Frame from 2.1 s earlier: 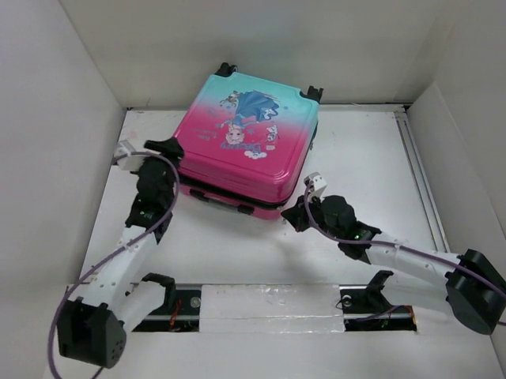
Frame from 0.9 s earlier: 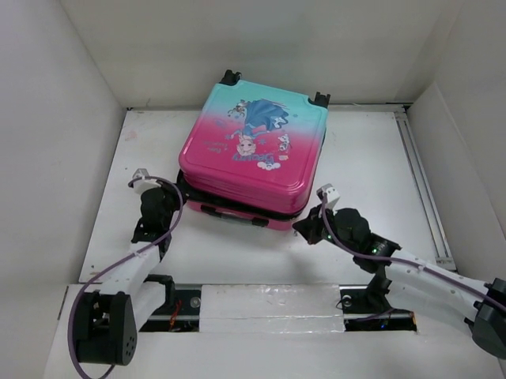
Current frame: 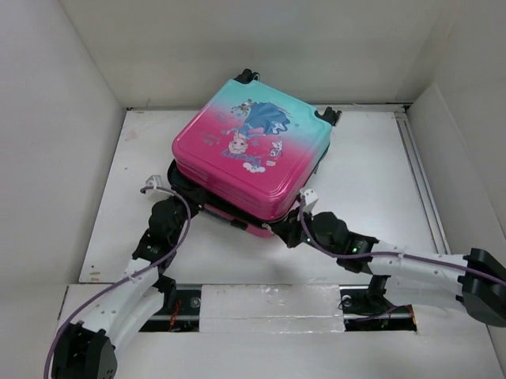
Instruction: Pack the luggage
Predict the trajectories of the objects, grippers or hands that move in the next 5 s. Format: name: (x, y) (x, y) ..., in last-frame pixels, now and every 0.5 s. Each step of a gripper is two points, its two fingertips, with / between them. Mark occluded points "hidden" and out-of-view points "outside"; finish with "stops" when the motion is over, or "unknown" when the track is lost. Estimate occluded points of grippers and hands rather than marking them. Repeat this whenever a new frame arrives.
pink and teal suitcase: (252, 154) (251, 154) (252, 153) (252, 152) (248, 152) (258, 142) (262, 142) (261, 143) (254, 146) (249, 148) (249, 148)
robot's left gripper: (195, 194)/(203, 189) (168, 202)/(178, 189) (169, 190)/(177, 179) (175, 182)/(177, 179) (180, 193)/(184, 190) (208, 199)/(212, 196) (220, 201)/(221, 201) (219, 202)/(221, 201) (225, 204)/(227, 203) (245, 207)/(246, 207) (181, 203)/(196, 188)
robot's right gripper: (272, 226)/(272, 226) (275, 236)/(277, 234) (278, 239)/(283, 235) (307, 207)/(317, 206) (300, 176)/(307, 177) (324, 163)/(327, 164) (314, 195)/(323, 193) (308, 199)/(315, 198) (304, 205)/(304, 205) (292, 215)/(293, 215) (300, 210)/(301, 210)

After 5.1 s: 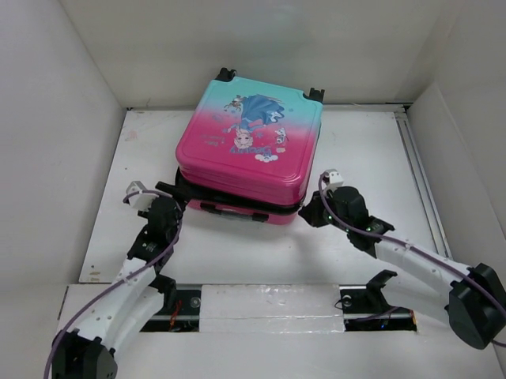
pink and teal suitcase: (249, 148) (250, 150) (256, 153) (260, 145) (262, 144) (260, 146) (261, 146) (261, 146) (261, 146) (264, 145) (276, 138)
robot's left gripper: (171, 200)/(183, 186) (180, 192)/(182, 190) (184, 192)/(185, 191) (196, 193)/(198, 192) (250, 210)/(252, 210) (257, 210)/(260, 209) (228, 218)/(240, 213) (235, 221)/(250, 214) (235, 215)/(247, 208) (248, 208)/(251, 207) (261, 206)/(264, 204)
robot's right gripper: (299, 211)/(300, 211) (294, 223)/(295, 223) (285, 227)/(286, 227) (305, 206)/(306, 206) (305, 204)/(305, 204) (286, 209)/(286, 209) (287, 211)/(287, 211) (286, 212)/(286, 212) (286, 213)/(286, 213) (287, 215)/(287, 215) (277, 210)/(277, 210)

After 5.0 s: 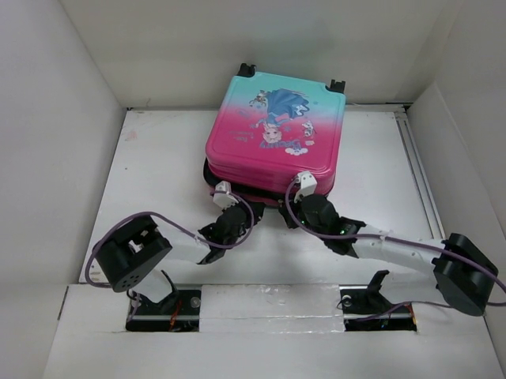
pink and teal suitcase: (276, 138) (277, 141) (276, 143) (275, 144) (275, 144) (269, 147) (266, 151) stops
robot's left gripper: (260, 205)/(264, 204) (268, 217)/(277, 214) (236, 193)/(252, 190) (175, 126)/(187, 112) (198, 156)/(208, 144) (193, 188)/(203, 178) (210, 207)/(224, 200) (201, 190)/(224, 180) (205, 178)/(225, 169) (224, 212)/(225, 211) (240, 217)/(241, 216)
robot's right gripper: (278, 210)/(278, 210) (266, 208)/(269, 205) (280, 191)/(280, 191) (361, 126)/(366, 128) (340, 143)/(344, 145) (321, 130)/(325, 130) (315, 117)/(321, 115) (307, 100)/(320, 97) (310, 177)/(310, 177) (305, 204)/(313, 201) (305, 201)/(305, 201)

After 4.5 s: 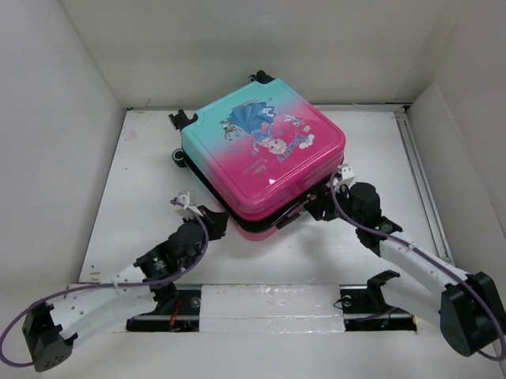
pink and teal suitcase: (262, 156) (264, 154) (270, 153) (276, 149) (278, 152) (279, 155) (280, 157) (280, 157) (277, 158) (261, 152) (259, 153)
robot's left gripper: (225, 213)/(227, 213) (240, 216)/(242, 216) (255, 215)/(256, 215) (249, 206)/(251, 206) (203, 182)/(223, 169) (180, 129)/(190, 107) (199, 123)/(204, 102) (206, 111)/(206, 99) (200, 121)/(199, 110) (177, 136)/(178, 125) (173, 148)/(177, 135)
robot's right gripper: (304, 204)/(312, 202) (305, 201)/(305, 201) (285, 232)/(286, 232) (266, 226)/(266, 226) (268, 233)/(268, 232) (265, 237)/(266, 237) (263, 240)/(263, 239) (264, 247)/(271, 241) (292, 234)/(292, 234) (307, 209)/(311, 209) (316, 202)/(321, 200)

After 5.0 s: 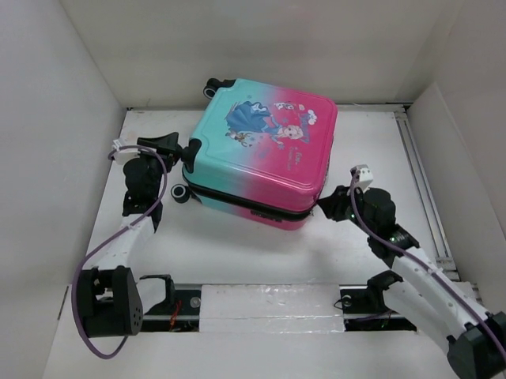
pink and teal suitcase: (259, 153) (259, 153) (259, 152) (261, 153) (261, 153) (261, 153) (259, 151) (256, 147) (256, 151) (260, 163) (262, 164)
robot's left gripper: (172, 146)/(176, 134) (171, 150)/(175, 137) (172, 152)/(176, 139) (176, 149)/(180, 137) (177, 155)/(181, 142) (176, 153)/(180, 141) (175, 152)/(179, 140) (173, 150)/(177, 137) (169, 153)/(173, 140) (166, 155)/(169, 144) (170, 167)/(174, 156)
robot's right gripper: (317, 200)/(322, 199) (307, 209)/(313, 206) (304, 214)/(312, 210) (305, 221)/(314, 218) (304, 220)/(312, 218) (307, 212)/(317, 209) (306, 211)/(311, 209) (307, 202)/(307, 202) (295, 219)/(295, 219) (296, 223)/(296, 223) (294, 236)/(294, 236)

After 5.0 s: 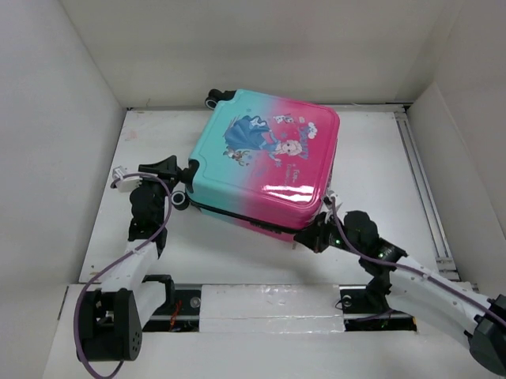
pink and teal suitcase: (262, 164) (271, 145) (287, 145) (295, 147) (296, 149) (296, 149) (296, 149) (284, 153) (247, 145) (251, 149) (274, 152)
robot's left gripper: (170, 168)/(174, 157) (198, 170)/(205, 160) (227, 176)/(235, 169) (249, 179)/(267, 174) (190, 142)/(199, 123) (207, 126)/(210, 108) (215, 119)/(215, 109) (198, 134)/(199, 124) (181, 178)/(185, 170) (178, 178)/(182, 169) (197, 164)/(202, 155)
robot's right gripper: (293, 237)/(293, 237) (295, 197)/(295, 197) (270, 206)/(270, 206) (271, 221)/(271, 221) (273, 224)/(273, 224) (273, 225)/(273, 225) (273, 225)/(273, 225) (281, 226)/(281, 226) (302, 195)/(302, 195) (297, 203)/(297, 203) (289, 229)/(289, 229)

